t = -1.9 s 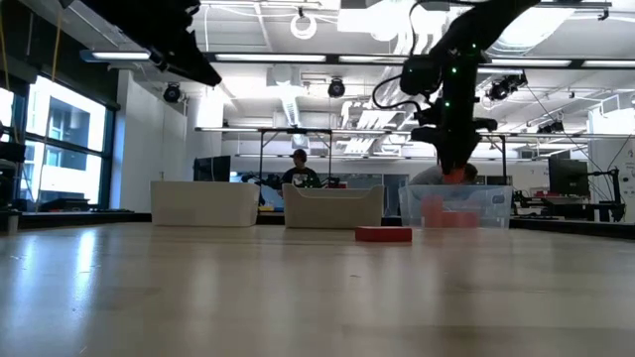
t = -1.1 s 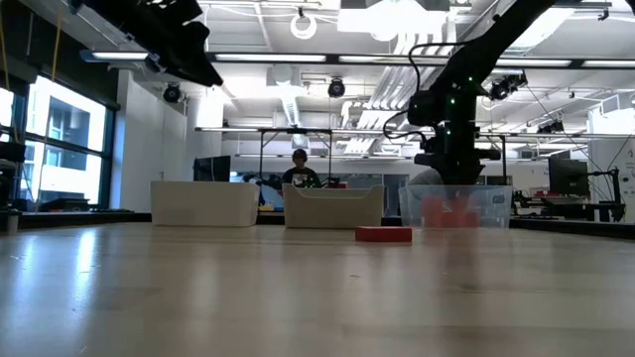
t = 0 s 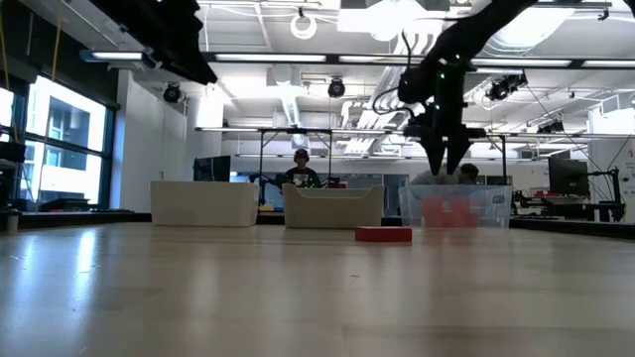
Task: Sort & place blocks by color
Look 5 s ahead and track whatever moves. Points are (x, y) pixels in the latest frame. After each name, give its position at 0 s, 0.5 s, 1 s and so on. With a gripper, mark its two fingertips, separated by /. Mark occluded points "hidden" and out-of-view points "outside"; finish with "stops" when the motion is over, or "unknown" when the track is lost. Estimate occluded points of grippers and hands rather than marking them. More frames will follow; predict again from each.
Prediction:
flat red block: (383, 234) (383, 234) (383, 234) (383, 234) (383, 234) (382, 234) (378, 232) (374, 230) (343, 196) (292, 115) (270, 66)
robot's left gripper: (209, 83)/(217, 82) (206, 84)/(211, 79) (210, 80)/(213, 73) (211, 76)/(212, 68) (212, 71)/(212, 62) (212, 71)/(212, 61) (212, 71)/(212, 62) (212, 72)/(212, 62) (208, 75)/(216, 58) (206, 74)/(217, 51) (215, 62)/(226, 37)
robot's right gripper: (435, 177)/(448, 176) (403, 156)/(415, 159) (396, 145)/(401, 152) (401, 146)/(393, 151) (396, 171)/(383, 173) (397, 209)/(383, 207) (398, 236)/(384, 231) (396, 243)/(390, 241) (358, 208)/(357, 209) (293, 110)/(295, 111) (279, 73)/(282, 73)

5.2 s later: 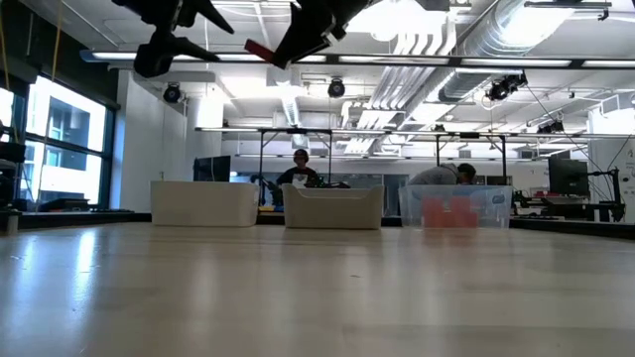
flat red block: (266, 55) (271, 59) (273, 63) (276, 66) (278, 68) (278, 75) (267, 97) (239, 123) (221, 152) (212, 178) hidden
robot's left gripper: (222, 60)/(233, 35) (246, 70)/(258, 45) (266, 80)/(278, 55) (276, 81)/(288, 55) (279, 75)/(285, 62) (281, 72)/(283, 68) (266, 99)/(268, 96) (236, 129)/(238, 128) (216, 148)/(219, 148) (211, 182)/(213, 182) (209, 192)/(212, 192)
robot's right gripper: (274, 64)/(278, 64) (278, 68)/(283, 67) (282, 71)/(286, 70) (286, 76)/(290, 75) (287, 77)/(291, 76) (286, 77)/(292, 76) (288, 83)/(299, 85) (301, 102)/(312, 102) (313, 113)/(323, 112) (319, 119)/(329, 119) (325, 123)/(334, 121)

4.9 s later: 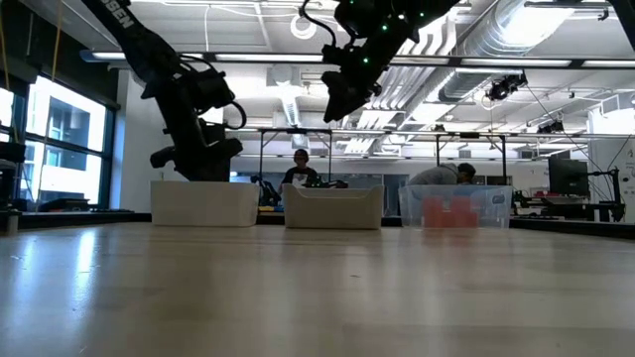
robot's left gripper: (209, 192)/(212, 192) (207, 192)/(213, 192) (211, 189)/(222, 188) (219, 169)/(230, 169) (235, 154)/(244, 150) (243, 143)/(250, 136) (250, 136)/(256, 127) (243, 134)/(247, 123) (230, 133)/(231, 122) stops
robot's right gripper: (324, 122)/(333, 121) (320, 121)/(329, 121) (315, 119)/(324, 119) (319, 113)/(329, 119) (334, 104)/(345, 118) (380, 93)/(391, 113) (467, 50)/(457, 88) (554, 43)/(493, 95) outside/(560, 151) outside outside

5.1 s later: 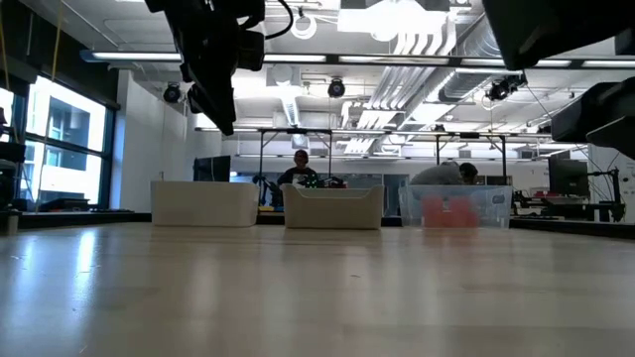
small red block: (459, 205) (459, 205) (459, 205) (459, 205) (459, 205) (459, 205) (459, 205) (459, 205) (460, 205) (467, 210) (478, 219)
orange-red block: hidden (629, 296) (525, 240) (439, 192) (423, 172) (463, 161) (467, 162) (450, 171) (444, 185) (448, 195) (451, 198)
robot's left gripper: (230, 133)/(231, 122) (231, 133)/(231, 123) (230, 134)/(230, 123) (230, 135)/(230, 126) (230, 135)/(230, 126) (237, 136)/(239, 129) (254, 132)/(258, 126) stops
robot's right gripper: outside outside (497, 218)/(484, 211) (456, 197)/(447, 191) (433, 174)/(428, 167) (470, 165)/(467, 159) (475, 169)/(479, 165) (442, 166)/(449, 165) (437, 189)/(444, 189) (447, 199)/(455, 198) (445, 198)/(455, 197)

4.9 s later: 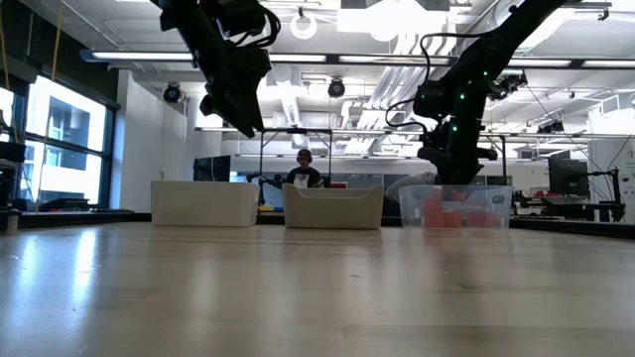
orange-red block: (451, 195) (451, 206) stops
flat green block: hidden hidden hidden hidden hidden hidden hidden hidden hidden (99, 195) (160, 180)
robot's left gripper: (253, 136)/(260, 130) (248, 138)/(256, 132) (206, 148)/(209, 142) (199, 135)/(182, 128) (155, 114)/(118, 103) (59, 147)/outside outside outside outside (16, 241)/outside (162, 184)/(151, 185)
robot's right gripper: (446, 198)/(455, 197) (443, 198)/(455, 197) (435, 171)/(448, 171) (434, 155)/(447, 158) (430, 155)/(442, 158) (419, 150)/(432, 154) (415, 148)/(429, 153) (412, 146)/(427, 151) (411, 144)/(425, 150) (410, 143)/(424, 149) (397, 137)/(411, 145)

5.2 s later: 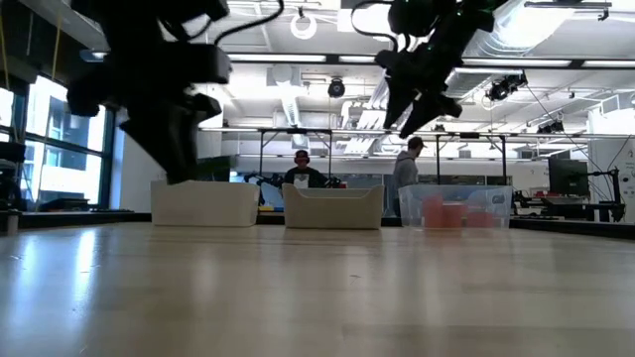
flat green block: (200, 170) (245, 159) (284, 122) (298, 91) (297, 84) (297, 83) (298, 82) (297, 83) (298, 87) (309, 101) (328, 115)
robot's left gripper: (191, 178)/(184, 179) (236, 170)/(233, 172) (277, 131)/(277, 132) (292, 96)/(293, 97) (286, 95)/(286, 97) (286, 93)/(286, 95) (287, 91)/(287, 92) (287, 91)/(287, 92) (287, 91)/(287, 93) (285, 91)/(287, 95) (288, 88)/(292, 91)
robot's right gripper: (386, 131)/(400, 140) (356, 107)/(371, 121) (335, 72)/(347, 91) (327, 12)/(332, 35) (321, 35)/(329, 60) (315, 48)/(326, 74) (303, 57)/(316, 84) (299, 74)/(311, 94) (302, 80)/(304, 84) (311, 94)/(313, 97) (334, 114)/(336, 116)

